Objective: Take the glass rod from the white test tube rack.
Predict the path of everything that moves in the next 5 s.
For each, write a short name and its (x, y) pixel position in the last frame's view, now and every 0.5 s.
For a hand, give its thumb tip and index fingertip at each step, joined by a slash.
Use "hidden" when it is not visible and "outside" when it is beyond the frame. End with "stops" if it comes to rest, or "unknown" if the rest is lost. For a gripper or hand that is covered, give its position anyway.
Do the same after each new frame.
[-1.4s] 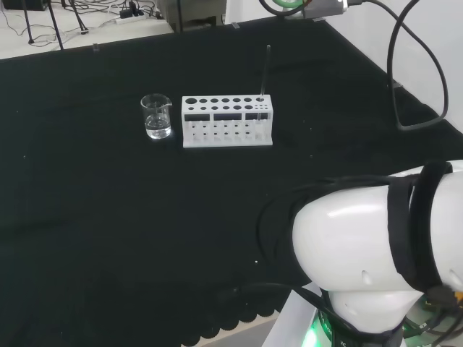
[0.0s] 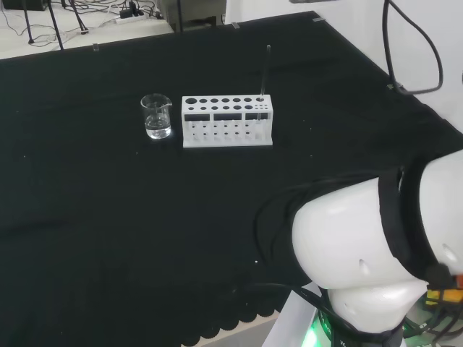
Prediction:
five-fingered robot hand: outside outside outside (292, 19)/(258, 12) (290, 26)/(256, 20) (285, 38)/(251, 31) (286, 53)/(255, 48) (289, 62)/(260, 57) (291, 65)/(263, 59) (290, 66)/(264, 57) (288, 68)/(262, 54)

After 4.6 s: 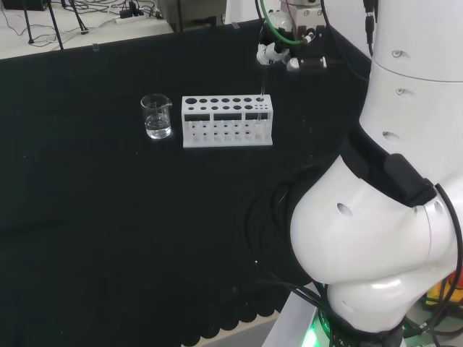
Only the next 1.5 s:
glass rod: (263, 90) (263, 86) (260, 64) (260, 55)
five-fingered robot hand: (290, 66)/(264, 56) (287, 68)/(262, 54) (283, 56)/(258, 32) (288, 41)/(263, 21)

